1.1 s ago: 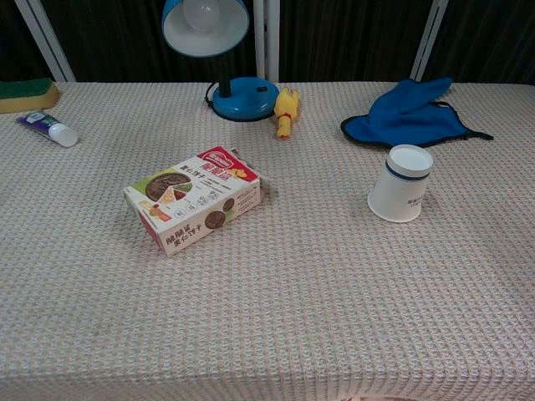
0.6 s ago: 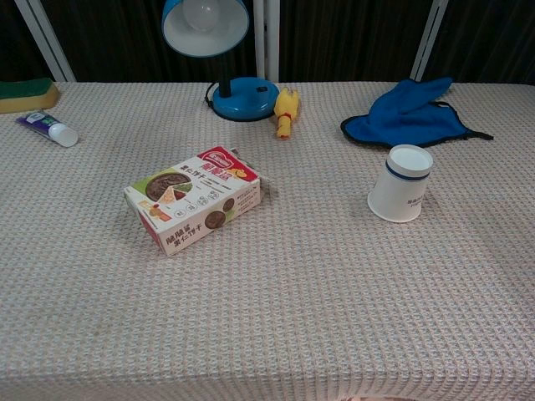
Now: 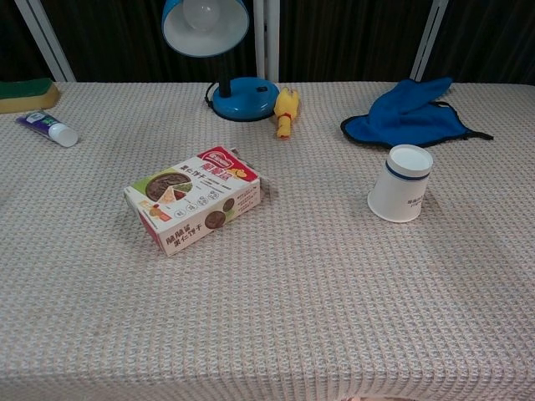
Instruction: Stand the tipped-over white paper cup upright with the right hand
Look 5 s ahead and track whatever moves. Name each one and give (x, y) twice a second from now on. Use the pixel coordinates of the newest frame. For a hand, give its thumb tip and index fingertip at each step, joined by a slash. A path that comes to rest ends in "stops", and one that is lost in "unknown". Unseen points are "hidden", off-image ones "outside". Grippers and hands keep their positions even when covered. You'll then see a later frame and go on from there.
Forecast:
white paper cup: (400, 185) (400, 185) (400, 185) (401, 184) (399, 178) (383, 170) (414, 193) (427, 191) (427, 186) (429, 187) (425, 182)
right robot hand: outside (497, 170)/(441, 84) (443, 186)/(391, 109) (424, 191)/(381, 132) (421, 181)/(395, 142) (407, 175)/(392, 135) (441, 214)/(415, 136) (488, 208)/(459, 114) (467, 194)/(430, 115) (413, 214)/(380, 154) (406, 206)/(383, 165)

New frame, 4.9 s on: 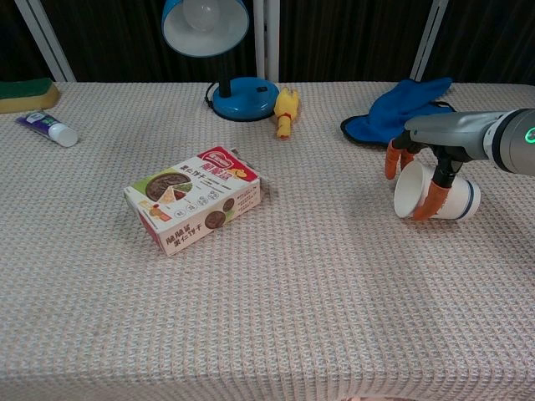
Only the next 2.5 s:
white paper cup: (435, 192) (389, 144) (385, 150) (384, 174) (378, 177) (376, 177)
right robot hand: (415, 216)/(390, 175) (369, 162)/(357, 123) (370, 154)/(369, 114) (375, 181)/(373, 136) (395, 176)/(394, 117) (472, 180)/(468, 81)

